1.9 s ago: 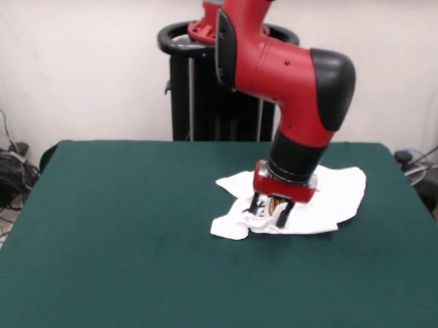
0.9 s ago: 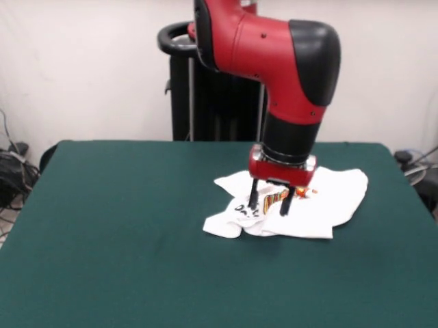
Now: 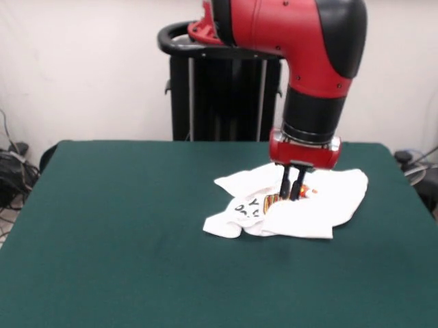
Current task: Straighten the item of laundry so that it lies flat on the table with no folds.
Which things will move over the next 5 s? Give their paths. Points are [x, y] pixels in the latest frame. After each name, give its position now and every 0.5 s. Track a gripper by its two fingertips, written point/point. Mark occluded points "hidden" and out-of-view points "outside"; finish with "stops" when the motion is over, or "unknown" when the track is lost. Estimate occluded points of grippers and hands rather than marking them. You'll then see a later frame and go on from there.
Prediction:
gripper: [291, 198]/[291, 198] [292, 200]/[292, 200] [279, 199]/[279, 199] [279, 200]/[279, 200] [280, 200]/[280, 200] [281, 201]/[281, 201] [282, 204]/[282, 204] [283, 205]/[283, 205] [283, 206]/[283, 206] [283, 207]/[283, 207] [285, 211]/[285, 211]

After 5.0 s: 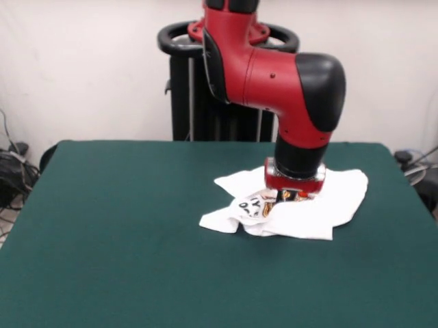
white printed T-shirt: [290, 201] [291, 203] [292, 207] [297, 219] [306, 240] [313, 253] stops
gripper: [285, 211]/[285, 211] [292, 219]/[292, 219] [297, 228]/[297, 228] [302, 238]/[302, 238] [316, 263]/[316, 263] [334, 280]/[334, 280] [316, 252]/[316, 252] [293, 250]/[293, 250] [282, 233]/[282, 233] [276, 211]/[276, 211] [271, 229]/[271, 229]

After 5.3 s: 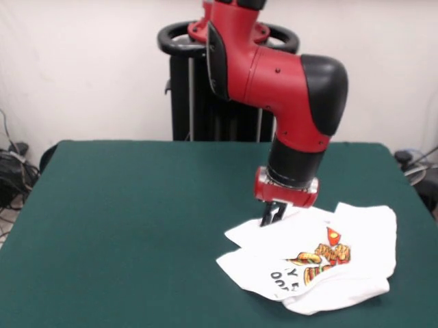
gripper: [271, 229]/[271, 229] [259, 220]/[259, 220] [194, 179]/[194, 179] [199, 173]/[199, 173] [249, 183]/[249, 183] [285, 197]/[285, 197] [292, 205]/[292, 205] [292, 205]/[292, 205] [290, 215]/[290, 215] [283, 227]/[283, 227] [288, 188]/[288, 188]

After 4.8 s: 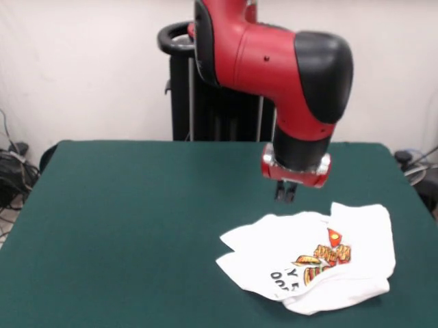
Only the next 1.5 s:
gripper: [286, 203]/[286, 203] [291, 175]/[291, 175] [267, 236]/[267, 236] [261, 250]/[261, 250]

